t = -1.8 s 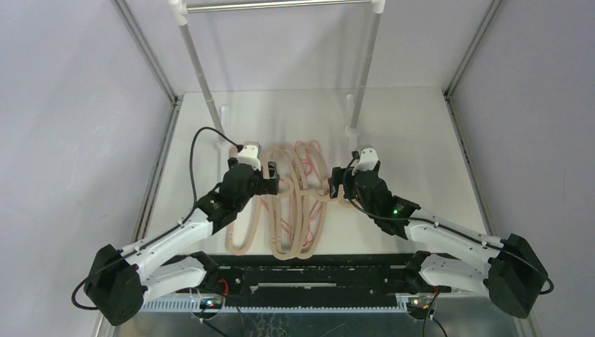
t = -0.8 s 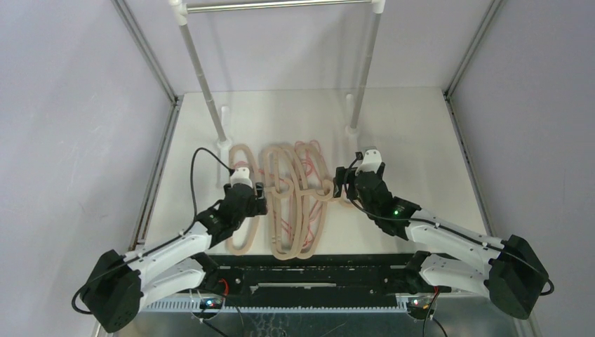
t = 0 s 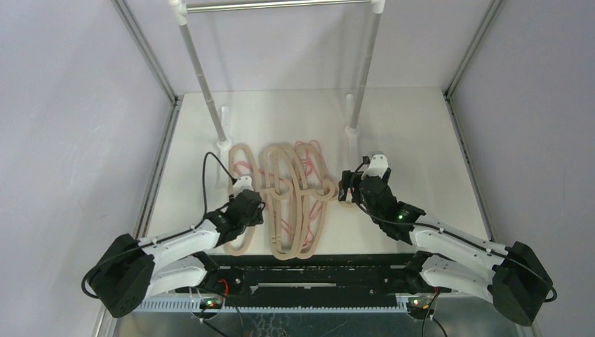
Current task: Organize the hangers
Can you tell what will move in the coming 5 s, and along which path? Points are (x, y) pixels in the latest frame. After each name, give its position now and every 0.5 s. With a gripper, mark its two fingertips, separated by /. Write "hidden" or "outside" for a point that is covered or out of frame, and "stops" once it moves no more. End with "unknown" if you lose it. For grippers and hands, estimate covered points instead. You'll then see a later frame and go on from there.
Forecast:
beige plastic hanger: (247, 196) (249, 186) (263, 145) (281, 74) (290, 51) (301, 45) (315, 42) (335, 43) (342, 48) (344, 53) (335, 53)
robot's left gripper: (247, 213)/(259, 212) (255, 212)/(256, 212) (270, 167)/(271, 167) (293, 79)/(293, 79) (299, 60)/(299, 60) (305, 49)/(305, 49) (321, 50)/(322, 49) (342, 50)/(343, 49) (335, 66)/(347, 57) (295, 67)/(316, 65) (272, 157)/(289, 157)
robot's right gripper: (341, 182)/(367, 180) (344, 184)/(370, 182) (348, 181)/(375, 181) (363, 174)/(390, 177) (369, 175)/(397, 179) stops

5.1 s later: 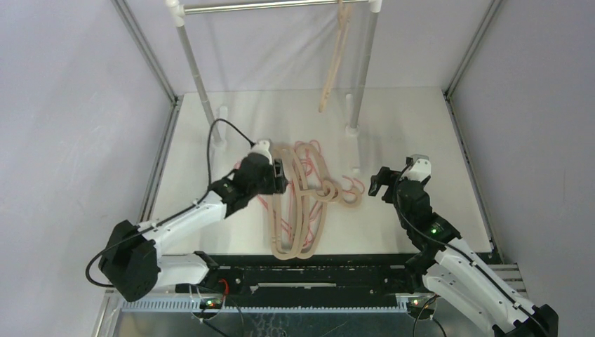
beige plastic hanger: (289, 199) (289, 199) (289, 199) (289, 199) (290, 197) (283, 187) (262, 161) (245, 122) (264, 78) (281, 55) (291, 49)
robot's left gripper: (271, 181)/(286, 181) (284, 203)/(297, 205) (290, 207)/(302, 209) (297, 208)/(310, 210) (302, 210)/(306, 210) (295, 203)/(295, 203) (263, 182)/(263, 182) (256, 130)/(256, 130) (276, 88)/(276, 88) (286, 60)/(286, 60) (292, 44)/(292, 44)

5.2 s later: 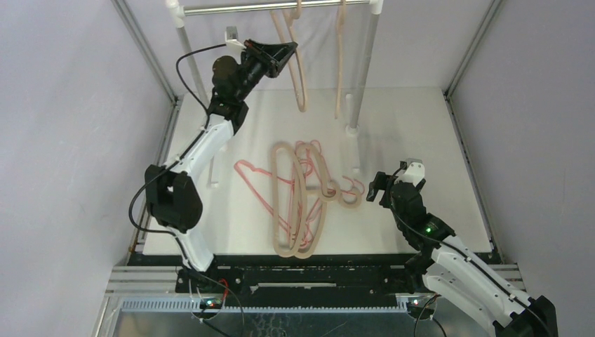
beige plastic hanger: (293, 47) (317, 50) (324, 56) stops
beige plastic hanger: (295, 197) (295, 197) (295, 197) (295, 197) (295, 197) (295, 197) (295, 197) (295, 195) (288, 183) (254, 119) (256, 62)
robot's left gripper: (296, 45)/(296, 45) (321, 53)/(322, 50) (289, 78)/(300, 72) (285, 177)/(300, 178) (292, 199)/(307, 203) (295, 206)/(309, 210) (302, 207)/(315, 211) (307, 210)/(310, 211) (296, 196)/(299, 197) (259, 125)/(263, 124) (267, 63)/(269, 61)

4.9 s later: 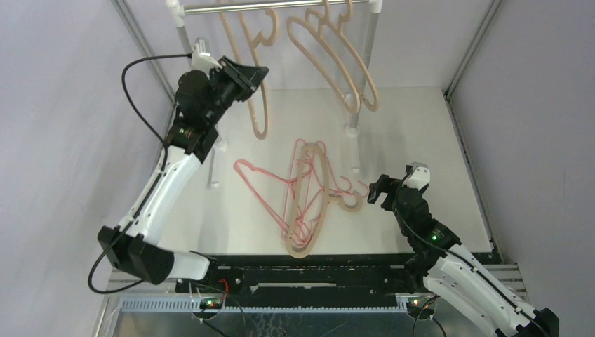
beige plastic hanger: (254, 64) (272, 50) (284, 49) (296, 57) (295, 59) (291, 58) stops
robot's left gripper: (264, 71)/(267, 69) (279, 49)/(280, 47) (291, 45)/(291, 42) (298, 67)/(305, 56) (267, 85)/(281, 79) (274, 176)/(294, 178) (301, 198)/(319, 205) (310, 209)/(326, 217) (319, 211)/(331, 219) (323, 213)/(323, 213) (314, 206)/(314, 206)

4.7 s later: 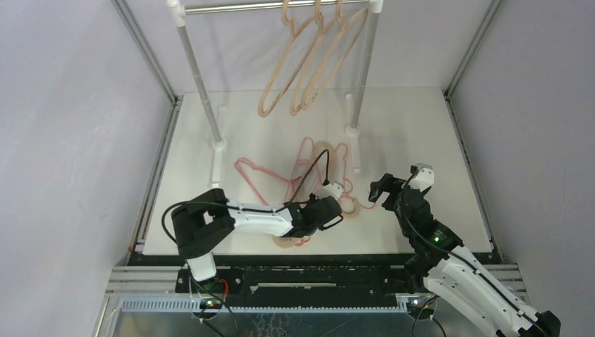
beige plastic hanger: (337, 54) (337, 57) (337, 56) (337, 56) (337, 56) (338, 56) (342, 56) (346, 56) stops
beige plastic hanger: (314, 56) (314, 57) (314, 57) (316, 57) (318, 57) (321, 57) (323, 56) (325, 55) (329, 53) (347, 55) (345, 56)
beige plastic hanger: (288, 60) (289, 58) (291, 58) (293, 58) (294, 58) (294, 58) (295, 57) (300, 55) (325, 53) (344, 55) (341, 56)
beige plastic hanger: (316, 196) (305, 181) (267, 157) (243, 138) (242, 99) (247, 61) (270, 56) (294, 52) (318, 50) (339, 52) (337, 55)
robot's left gripper: (318, 213)/(318, 213) (310, 196)/(310, 196) (274, 171)/(274, 171) (252, 147)/(252, 147) (247, 114)/(247, 114) (250, 62)/(250, 62) (274, 41)/(274, 41) (292, 49)/(292, 49) (322, 46)/(322, 46) (345, 48)/(345, 48) (329, 65)/(334, 55)

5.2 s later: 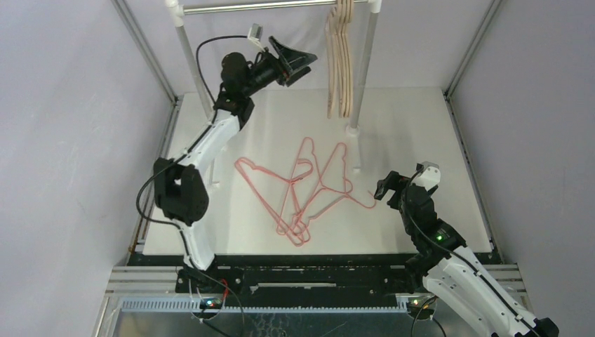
pink wire hanger: (329, 190) (329, 190) (329, 190) (329, 190) (329, 190) (329, 191) (326, 184) (313, 164) (281, 132) (281, 74) (286, 61)
robot's left gripper: (311, 68)/(316, 57) (288, 126)/(298, 122) (309, 183)/(321, 188) (315, 200)/(324, 207) (326, 200)/(335, 208) (333, 202)/(338, 206) (330, 207)/(330, 207) (310, 170)/(310, 170) (285, 133)/(285, 133) (284, 72)/(284, 72) (288, 57)/(288, 57)

